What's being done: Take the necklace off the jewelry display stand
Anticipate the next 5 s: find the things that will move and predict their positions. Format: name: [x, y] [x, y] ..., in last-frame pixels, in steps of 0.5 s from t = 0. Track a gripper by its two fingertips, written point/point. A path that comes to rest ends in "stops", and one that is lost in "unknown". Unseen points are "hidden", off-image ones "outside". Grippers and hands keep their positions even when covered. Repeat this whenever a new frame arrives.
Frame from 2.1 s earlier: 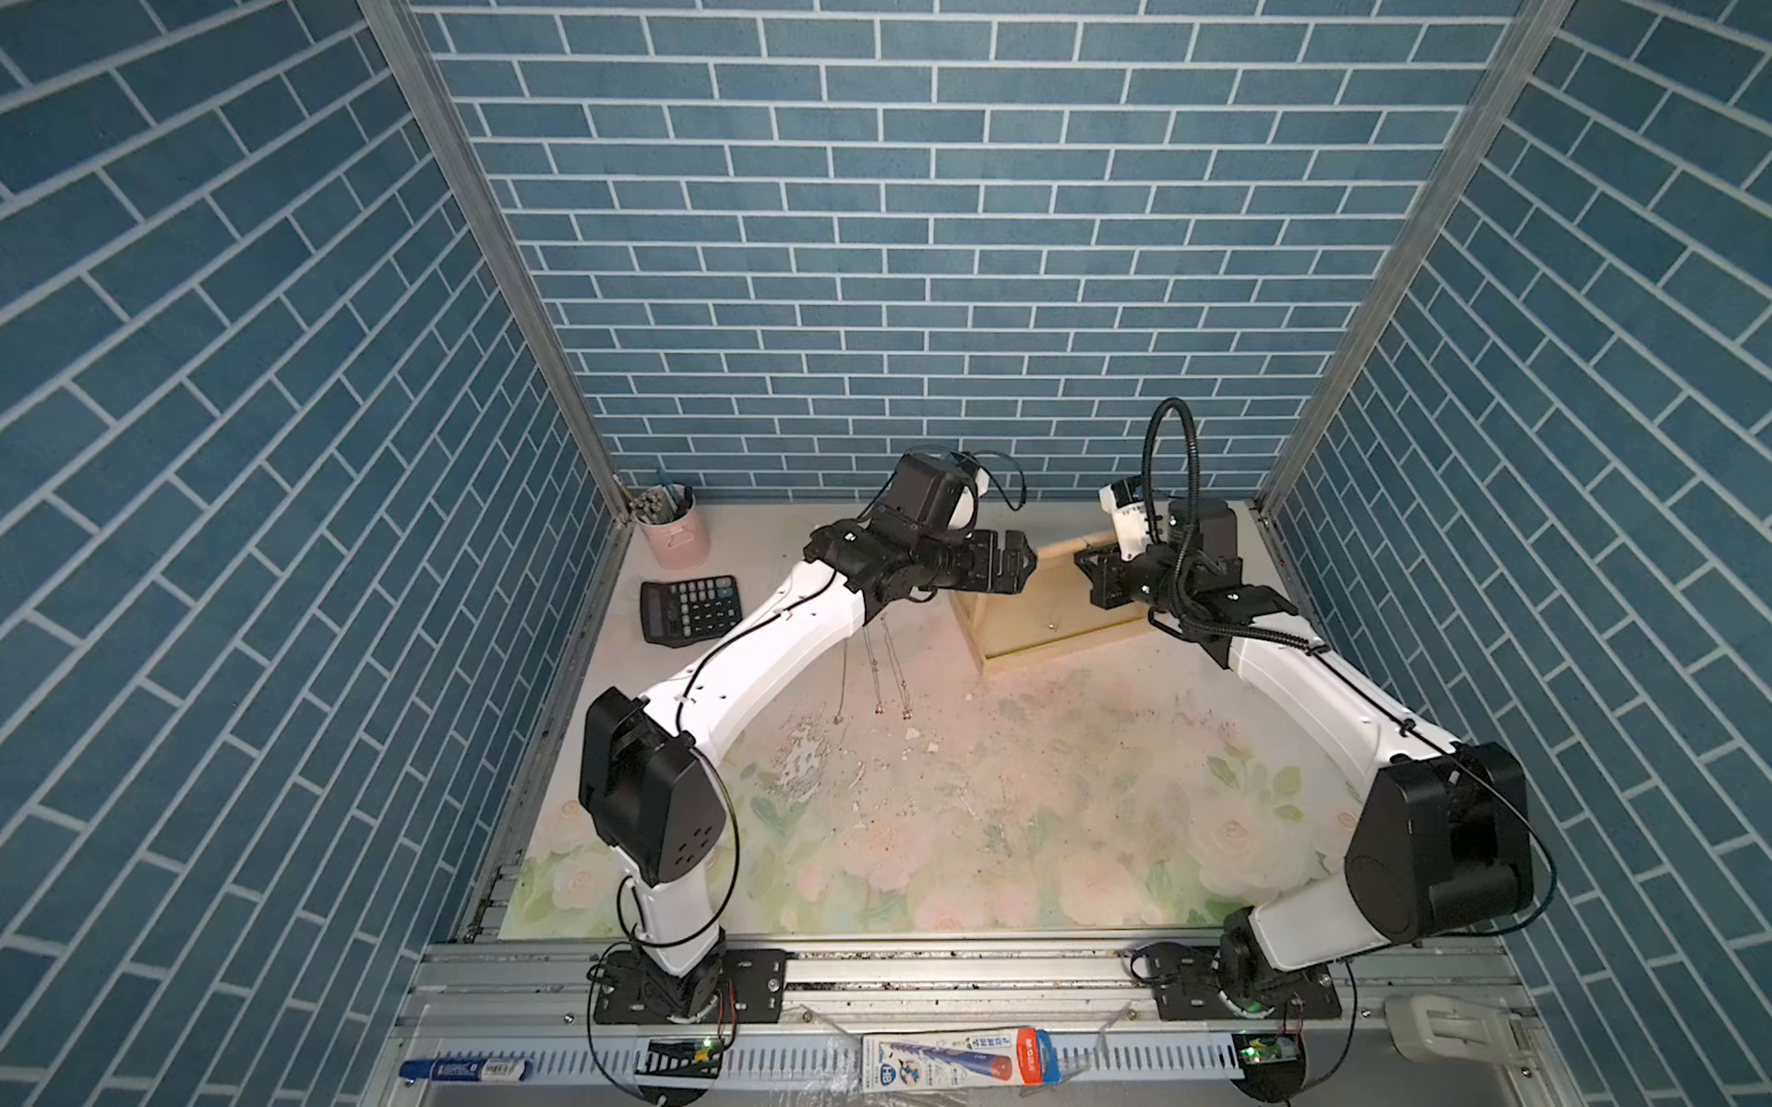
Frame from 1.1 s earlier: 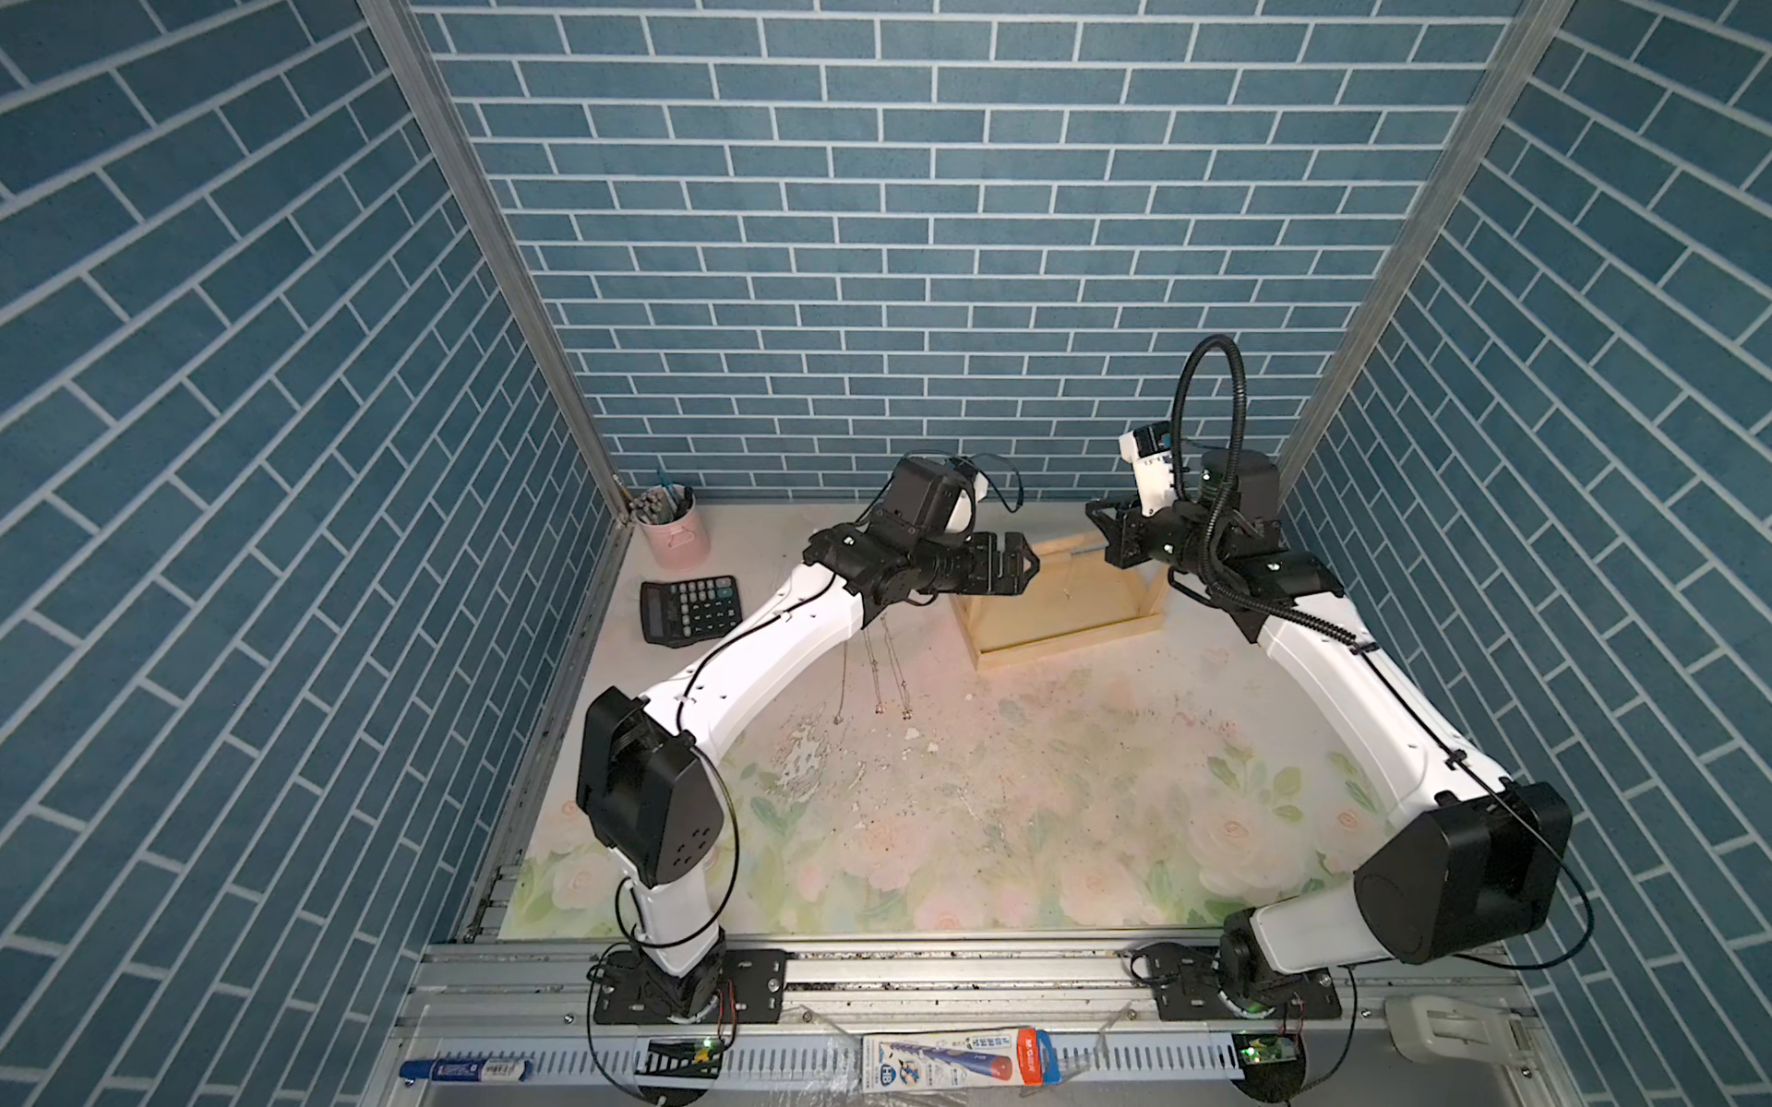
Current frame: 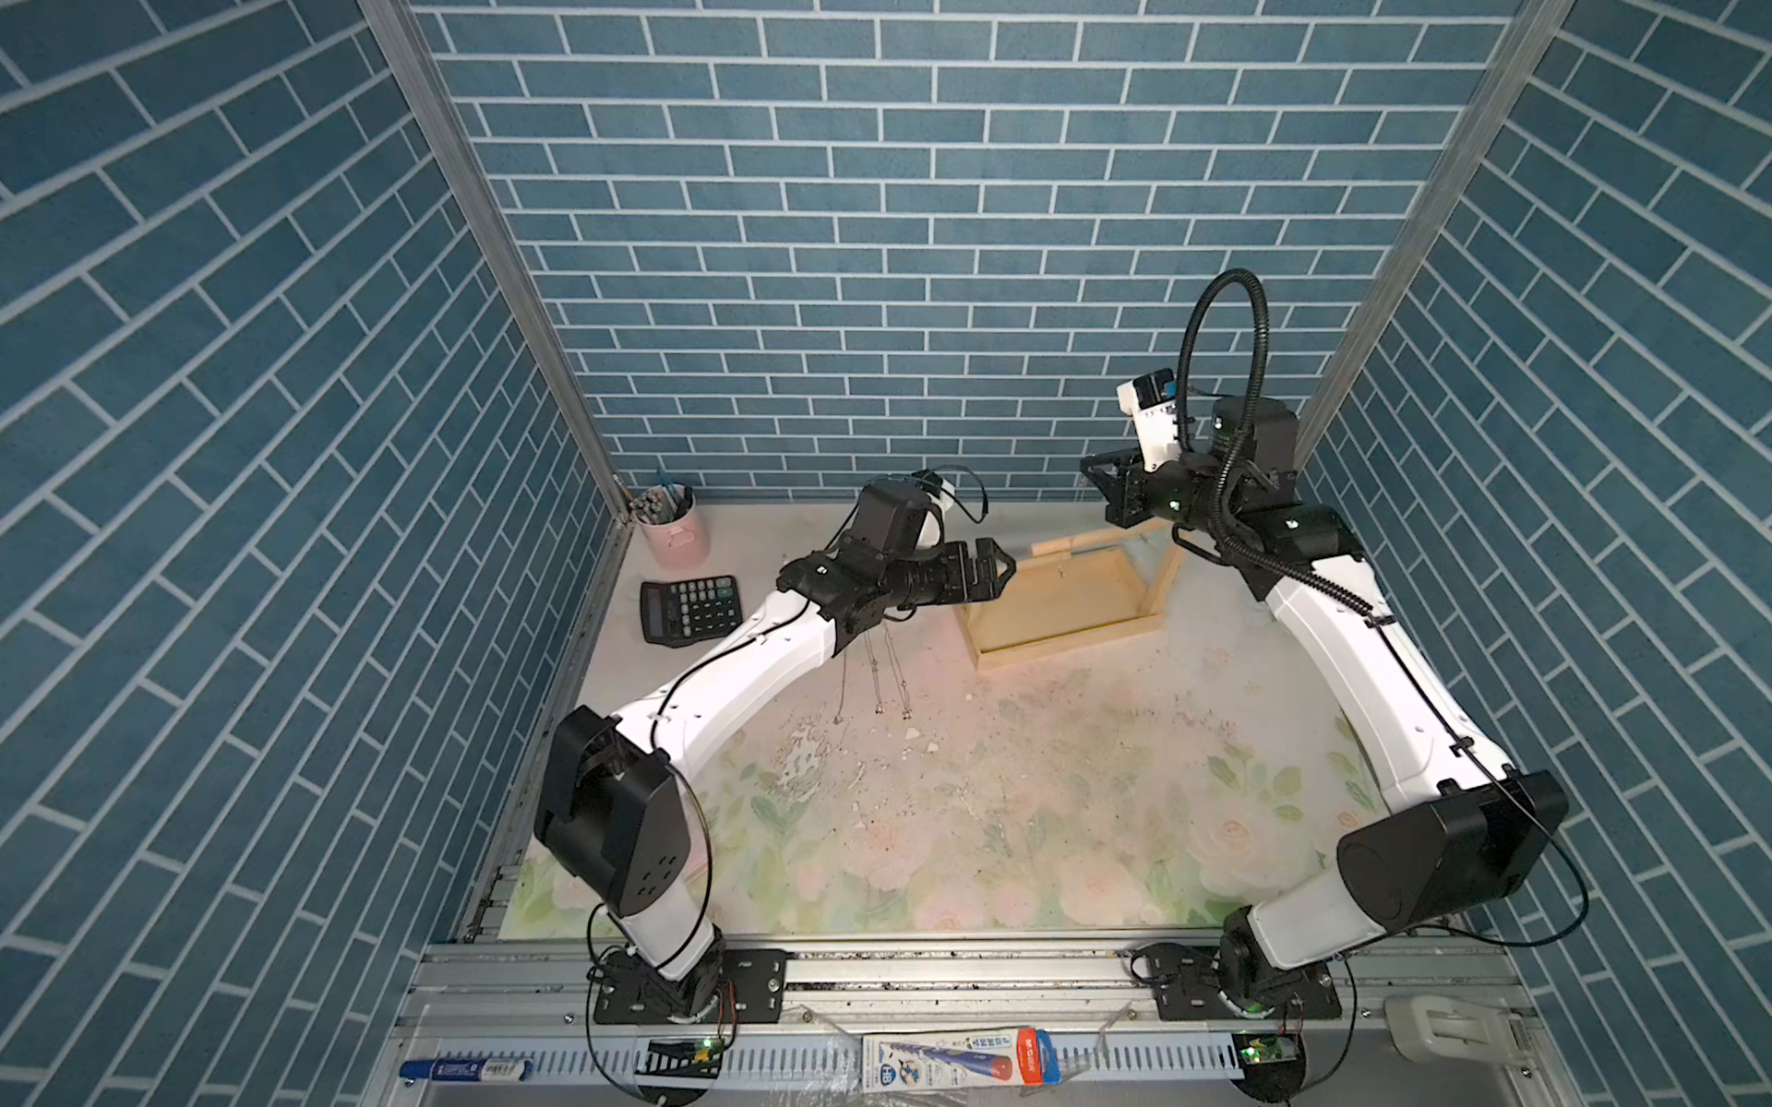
thin silver pendant necklace: [1072, 520] [1047, 518] [1025, 514] [1006, 510] [990, 508] [976, 507] [966, 509] stops
robot's left gripper: [952, 572]/[1013, 565] [963, 558]/[1005, 538] [971, 560]/[1010, 542] [953, 575]/[992, 560] [940, 576]/[979, 568] [936, 569]/[971, 564] [955, 561]/[977, 560] [958, 561]/[975, 562] [958, 564]/[971, 565] [957, 570]/[967, 570] [952, 576]/[961, 577]
robot's right gripper: [1083, 465]/[1084, 464] [1054, 464]/[1056, 463] [1030, 457]/[1031, 457] [1004, 459]/[1005, 458] [984, 448]/[985, 447] [974, 445]/[975, 444] [965, 449]/[966, 448] stops

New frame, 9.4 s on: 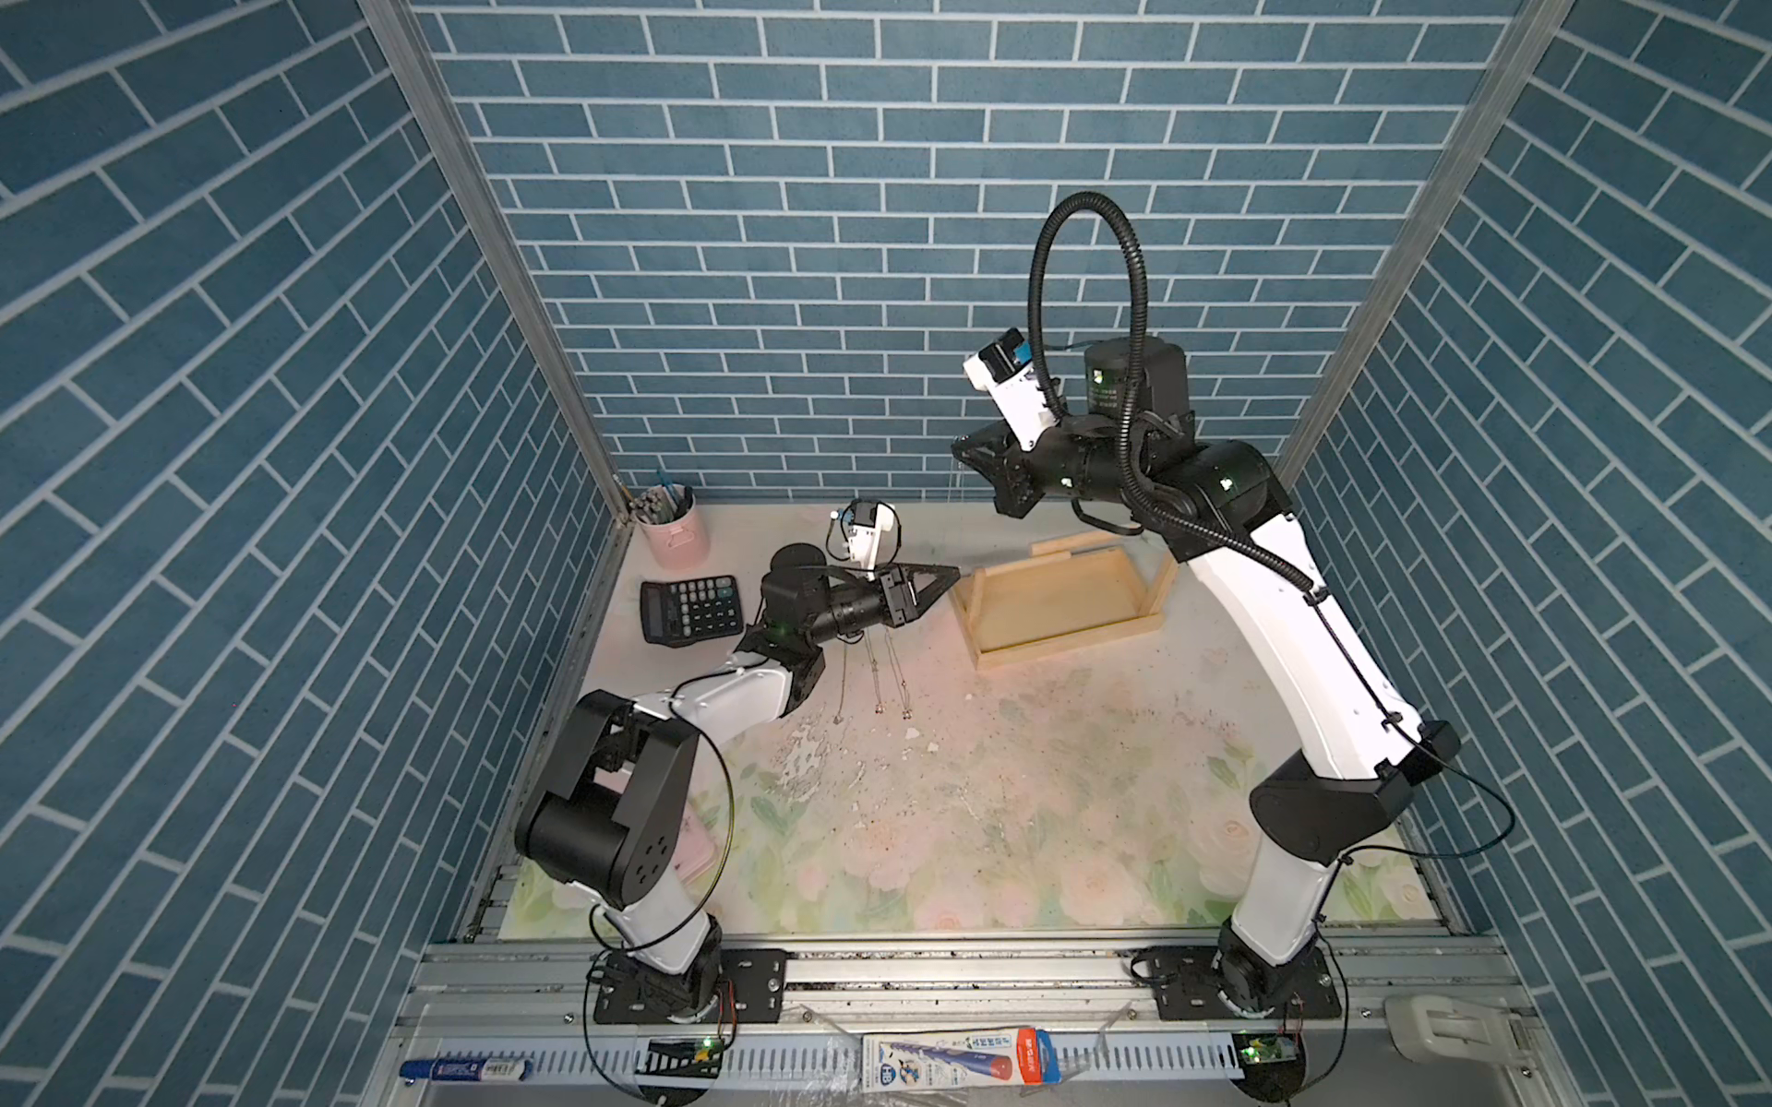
thin silver pendant necklace: [955, 512] [955, 513] [955, 515] [955, 515] [955, 515] [955, 515] [955, 515] [954, 516] [951, 527] [947, 552] [936, 576]
robot's left gripper: [948, 572]/[957, 573] [949, 571]/[957, 572] [949, 570]/[957, 571] [951, 569]/[957, 570] [952, 572]/[956, 573] [951, 575]/[955, 575] [950, 577]/[953, 578] [951, 578]/[952, 578] [949, 584]/[950, 584] [942, 603]/[942, 603] [927, 641]/[928, 641]
robot's right gripper: [954, 450]/[955, 449] [954, 450]/[955, 449] [953, 453]/[955, 452] [954, 453]/[955, 452] [953, 455]/[954, 454] [953, 455]/[954, 454] [953, 454]/[954, 454] [953, 453]/[954, 452] [954, 456]/[955, 456] [951, 489]/[952, 488] [943, 510]/[944, 510]

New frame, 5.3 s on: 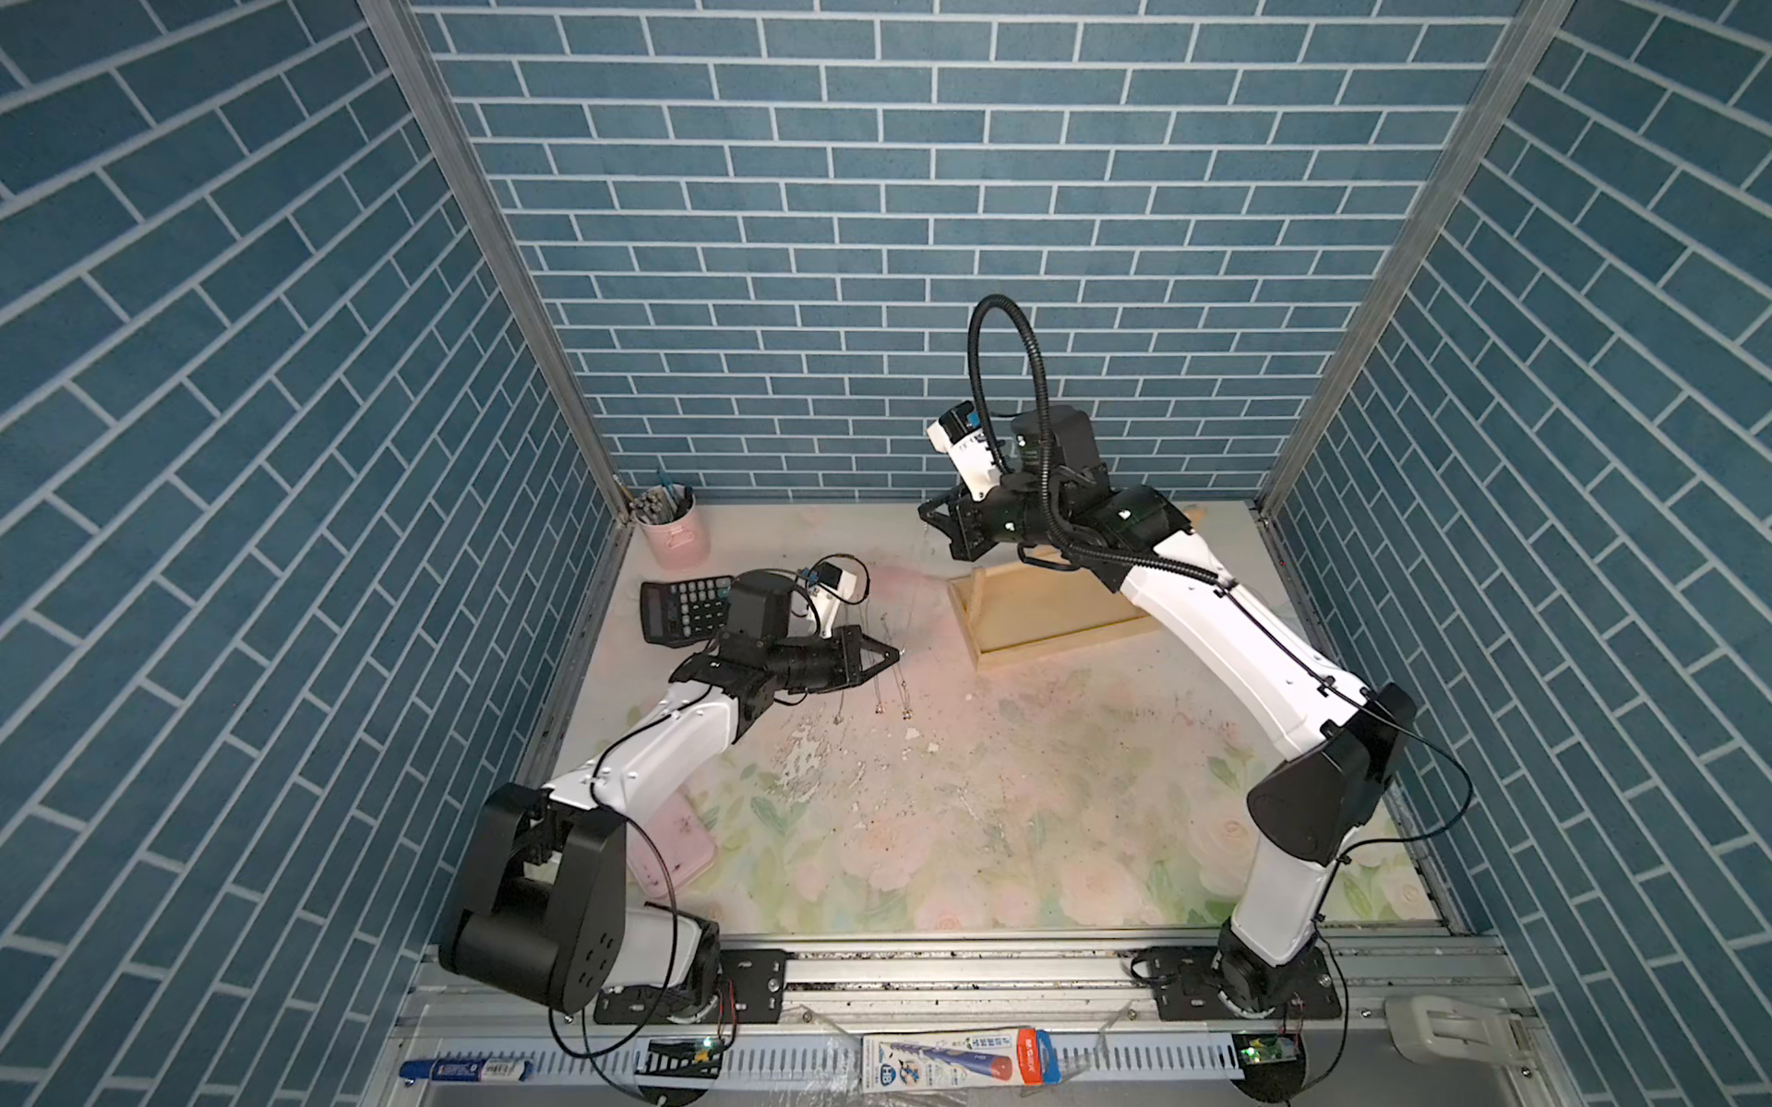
thin silver pendant necklace: [911, 584] [861, 614] [825, 633] [815, 644] [811, 647] [811, 648] stops
robot's left gripper: [897, 656]/[899, 656] [852, 683]/[853, 683] [821, 701]/[822, 701] [808, 709]/[810, 708] [808, 716]/[809, 716] [811, 712]/[812, 711] [815, 714]/[816, 713] [815, 718]/[816, 717] [812, 720]/[813, 719] stops
robot's right gripper: [921, 512]/[923, 511] [871, 543]/[871, 543] [821, 564]/[822, 564] [810, 583]/[810, 582] [802, 584]/[803, 584] [801, 586]/[802, 585] [802, 586]/[803, 585] [807, 598]/[808, 597] stops

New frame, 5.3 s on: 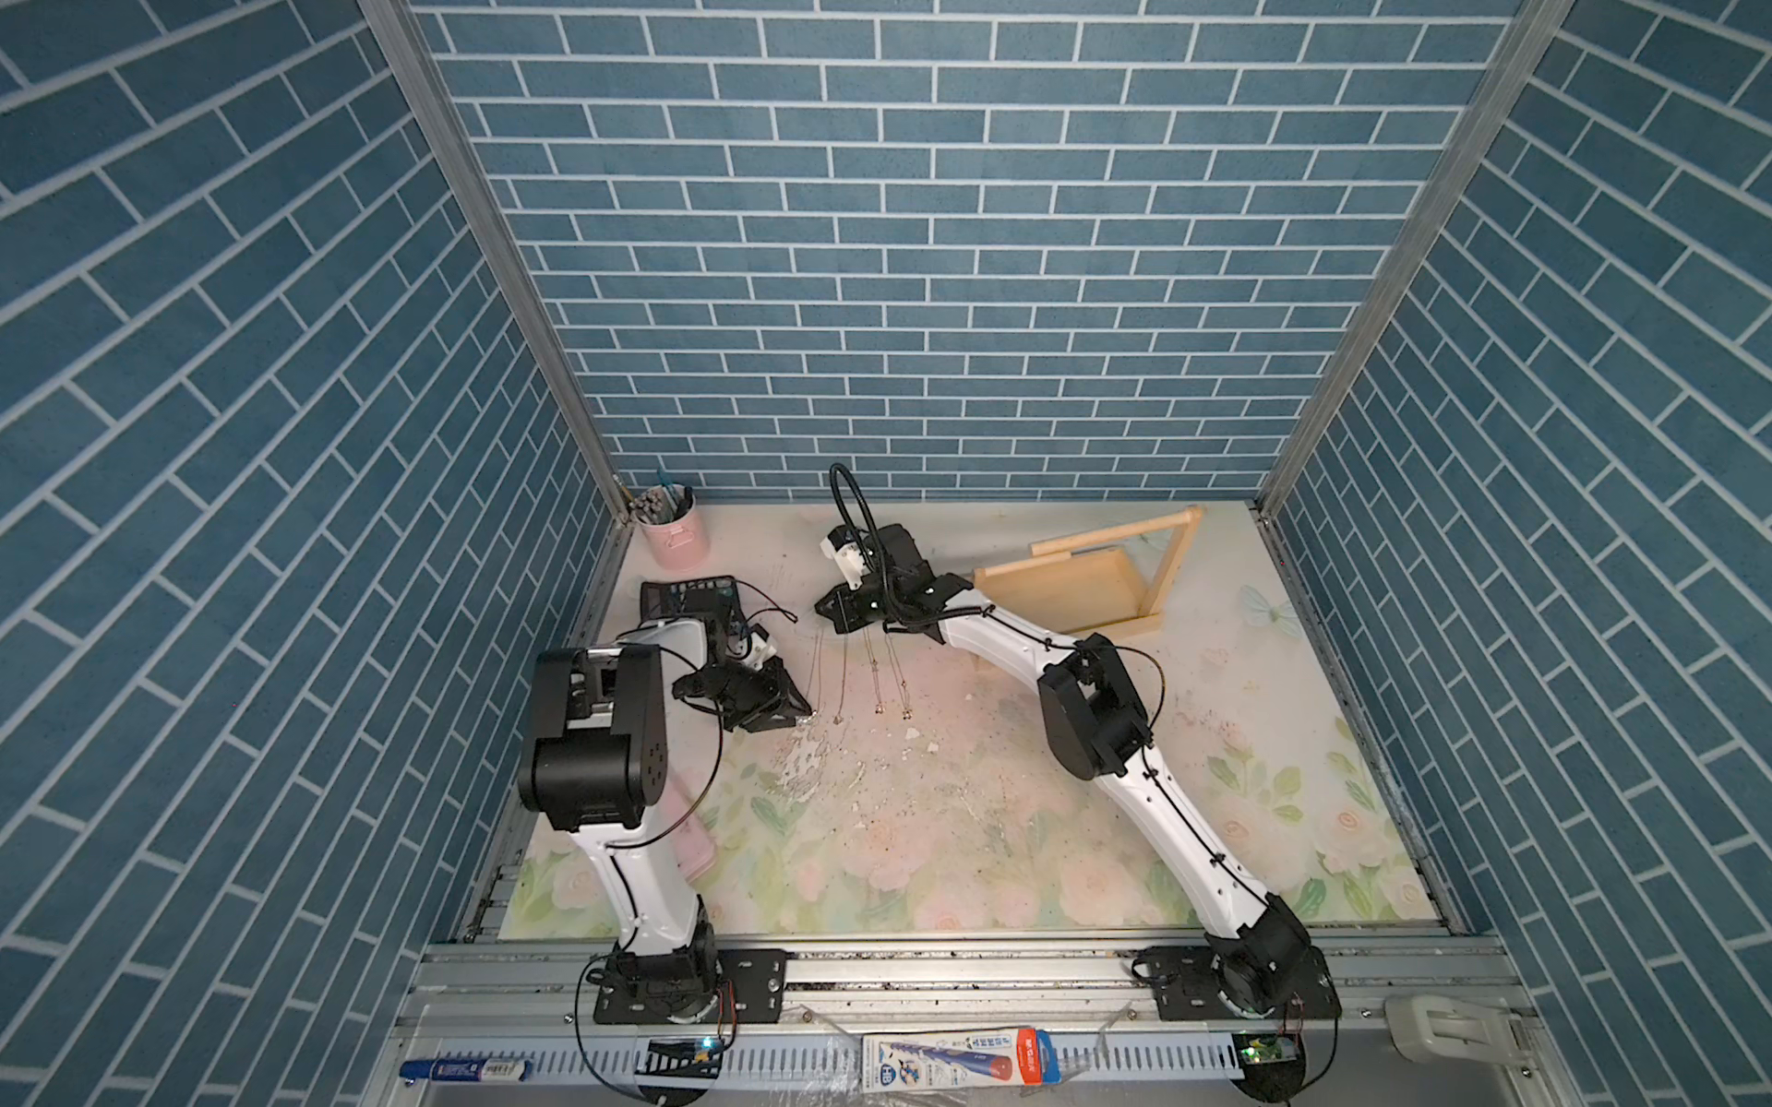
robot's left gripper: [795, 721]/[810, 712] [784, 719]/[814, 700] [782, 716]/[824, 689] [784, 714]/[828, 682] [784, 714]/[828, 682] [784, 714]/[829, 682] [787, 712]/[830, 680] [779, 660]/[814, 628] [715, 562]/[764, 536] [635, 655]/[701, 623] [618, 686]/[684, 653]
robot's right gripper: [813, 609]/[814, 608] [807, 593]/[808, 593] [807, 596]/[807, 596] [809, 598]/[810, 598] [810, 594]/[811, 593] [809, 598]/[814, 596] [809, 598]/[817, 595] [805, 597]/[827, 590] [935, 432]/[989, 423] [1249, 555]/[1321, 589] [1251, 669]/[1319, 705]

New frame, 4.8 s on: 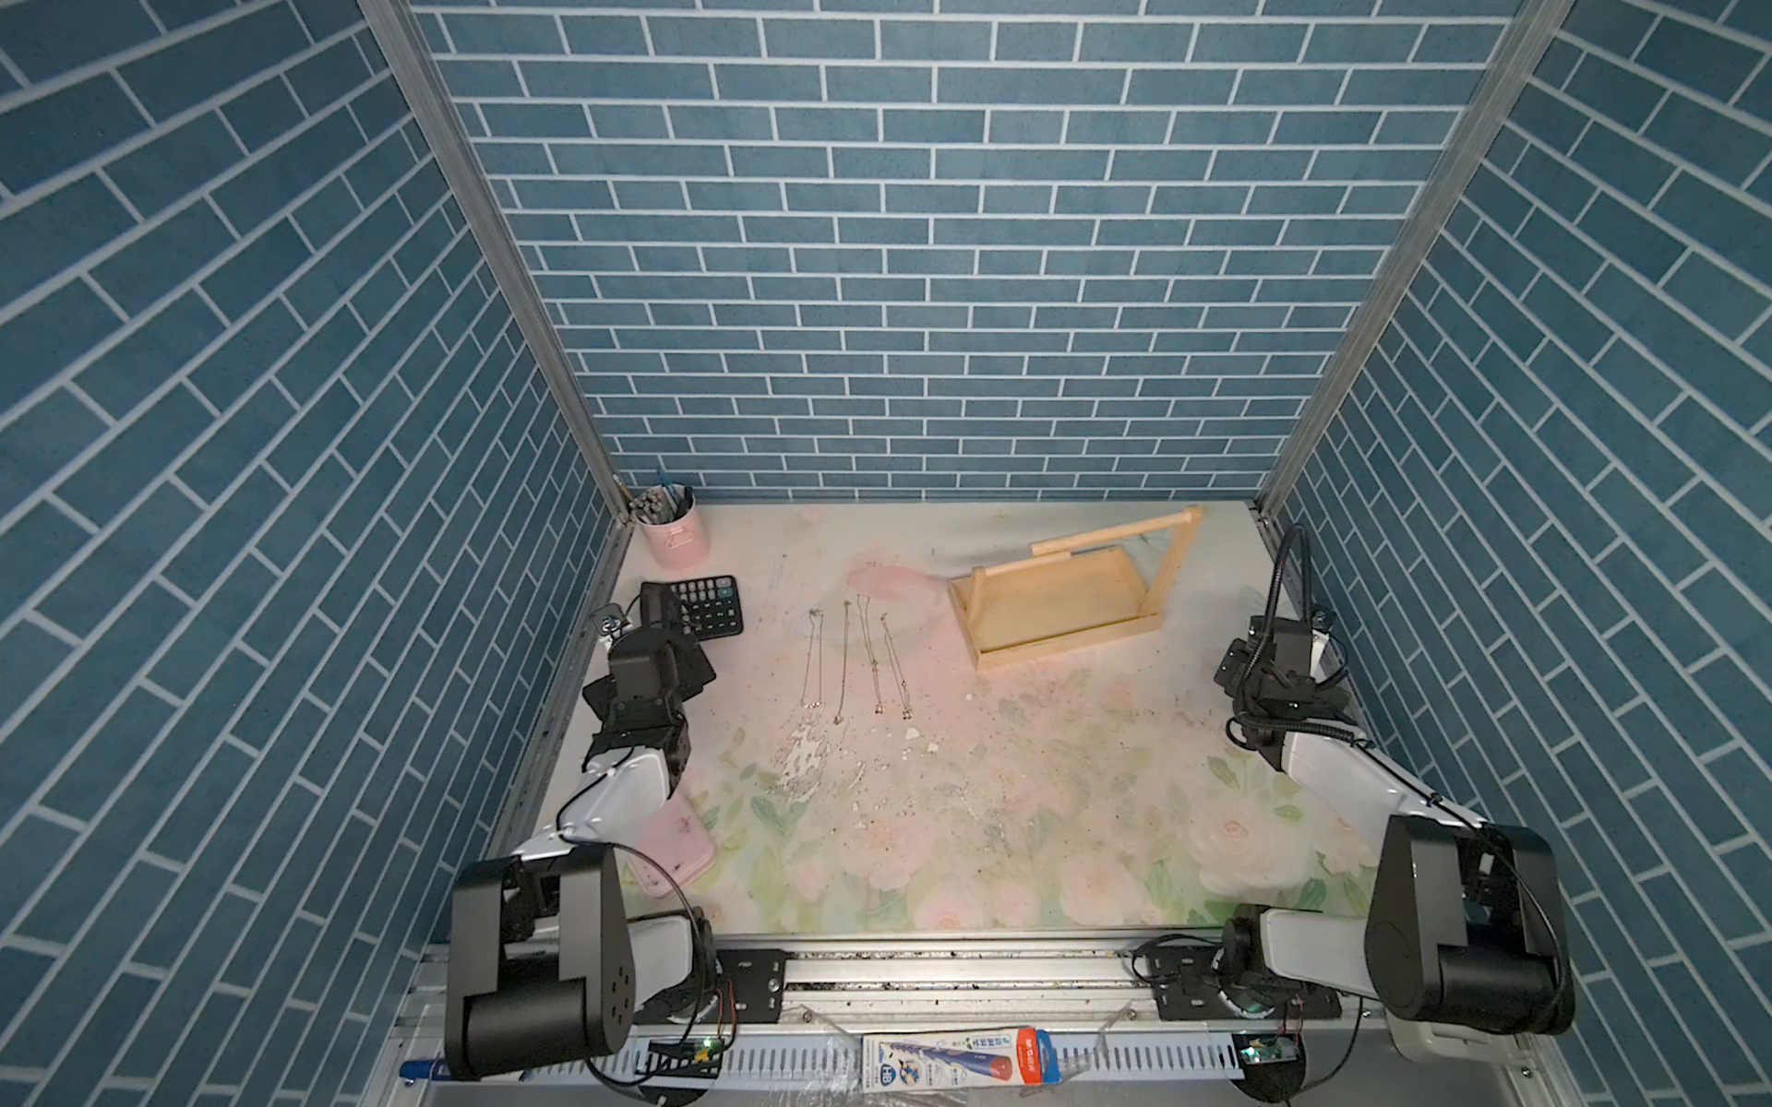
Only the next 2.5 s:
robot's left gripper: [616, 678]/[683, 645] [625, 678]/[691, 649] [671, 687]/[739, 675] [678, 653]/[747, 647] stops
robot's right gripper: [1251, 659]/[1320, 695] [1247, 674]/[1316, 710] [1211, 654]/[1282, 676] [1200, 652]/[1269, 668] stops

